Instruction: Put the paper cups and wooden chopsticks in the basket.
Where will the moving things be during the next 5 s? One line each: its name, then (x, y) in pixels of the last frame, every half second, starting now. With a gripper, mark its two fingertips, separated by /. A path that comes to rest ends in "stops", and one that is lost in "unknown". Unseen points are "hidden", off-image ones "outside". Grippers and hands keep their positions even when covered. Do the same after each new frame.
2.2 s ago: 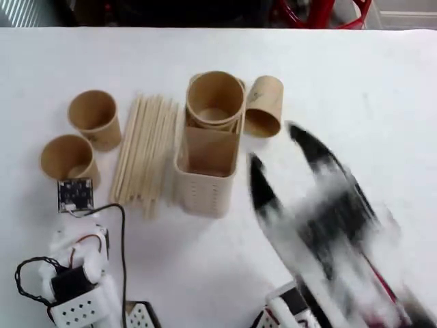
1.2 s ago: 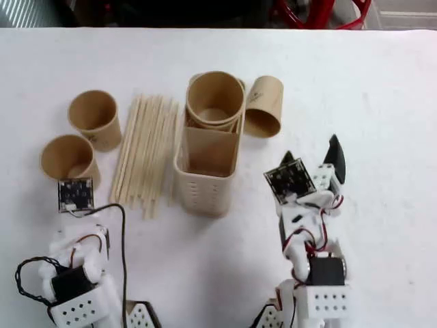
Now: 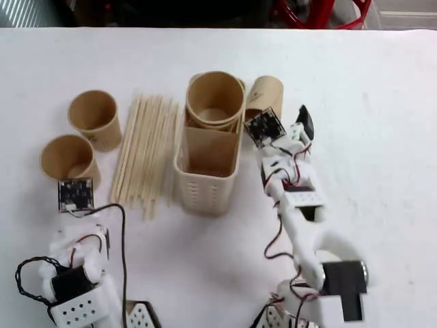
brown paper cup: (264, 107) (264, 106) (265, 105) (271, 105) (269, 105) (266, 101) (267, 102) (282, 111) (287, 112) (282, 106) (242, 96)
right gripper: (269, 111)/(303, 105) (269, 109)/(296, 98) (275, 107)/(281, 104) (296, 103)/(306, 101) (282, 116)/(316, 106) (272, 109)/(308, 92) (273, 99)/(285, 93) (296, 102)/(302, 99) (310, 100)/(317, 99) (313, 93)/(322, 93) (272, 81)/(281, 82)

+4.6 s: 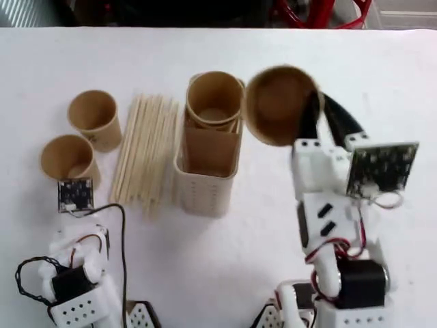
brown paper cup: (281, 105) (232, 94) (217, 94) (215, 96) stops
left gripper: (82, 231)/(92, 231) (82, 231)/(92, 231) (82, 231)/(92, 231) (82, 231)/(92, 231) (82, 231)/(92, 231) (82, 231)/(92, 231) (82, 231)/(92, 231) (82, 231)/(91, 231) (80, 229)/(89, 230) (78, 228)/(87, 229) (0, 193)/(15, 191)
right gripper: (314, 92)/(323, 92) (261, 78)/(270, 80) (244, 71)/(269, 68) (252, 79)/(286, 72) (239, 91)/(268, 84) (227, 103)/(253, 96) (242, 122)/(268, 113) (262, 171)/(284, 164) (282, 183)/(296, 179) (302, 196)/(308, 194) (294, 219)/(300, 217)

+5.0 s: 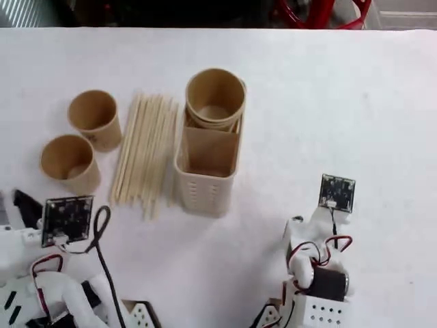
brown paper cup: (70, 165) (70, 165) (70, 165) (70, 165) (70, 165) (70, 165) (71, 165) (72, 164) (76, 156) (108, 114) (166, 112)
left gripper: (0, 193)/(15, 191) (7, 187)/(30, 187) (20, 180)/(44, 176) (31, 185)/(54, 181) (32, 187)/(55, 182) (30, 176)/(55, 171) (40, 160)/(62, 156) (46, 168)/(56, 166) (44, 149)/(51, 148) (69, 103)/(77, 102) (132, 103)/(139, 104)
right gripper: (294, 219)/(300, 217) (311, 206)/(318, 204) (279, 219)/(285, 218) stops

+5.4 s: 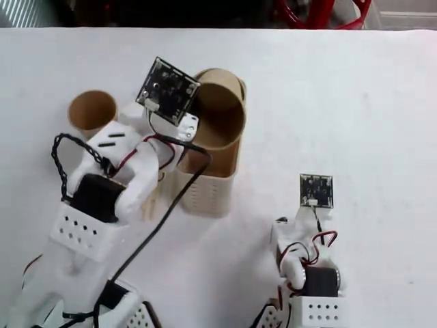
brown paper cup: (213, 111) (214, 102) (216, 93) stops
brown paper cup: (96, 120) (96, 120) (96, 120) (96, 120) (96, 120) (96, 120) (97, 121) (100, 123) (111, 116) (124, 107) (150, 97)
left gripper: (182, 103)/(189, 106) (184, 91)/(192, 94) (181, 67)/(191, 70) (140, 75)/(156, 76) (81, 107)/(101, 102) (60, 119)/(81, 112) (65, 124)/(81, 118) (74, 125)/(81, 123) (78, 115)/(85, 115) (80, 102)/(89, 104) (103, 86)/(113, 90)

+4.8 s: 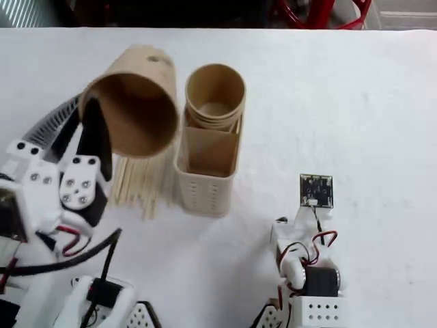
brown paper cup: (132, 102) (176, 89) (203, 85) (204, 93) (207, 92) (216, 90) (216, 93) (216, 97) stops
left gripper: (82, 94)/(92, 98) (134, 74)/(143, 77) (169, 63)/(179, 66) (180, 63)/(199, 64) (187, 52)/(206, 55) (195, 38)/(211, 39) (195, 61)/(211, 64) (195, 85)/(210, 90) (119, 118)/(140, 121) (87, 139)/(110, 140) (118, 143)/(137, 145)

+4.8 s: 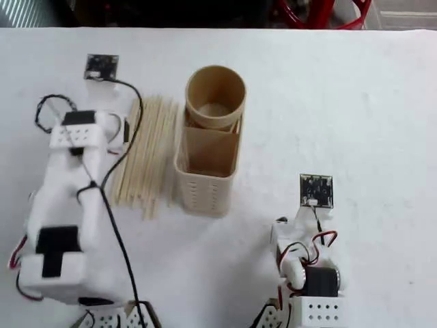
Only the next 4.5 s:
wooden chopstick: (132, 150) (131, 150) (130, 150) (129, 150) (128, 149) (140, 130) (172, 88) (205, 74) (217, 86) (219, 136)
left gripper: (106, 140)/(127, 140) (121, 144)/(137, 146) (123, 146)/(135, 148) (127, 147)/(132, 148) (126, 146)/(131, 147) (137, 122)/(142, 123) (167, 67)/(173, 69) (203, 54)/(209, 56) (213, 81)/(219, 83) (199, 99)/(209, 101)

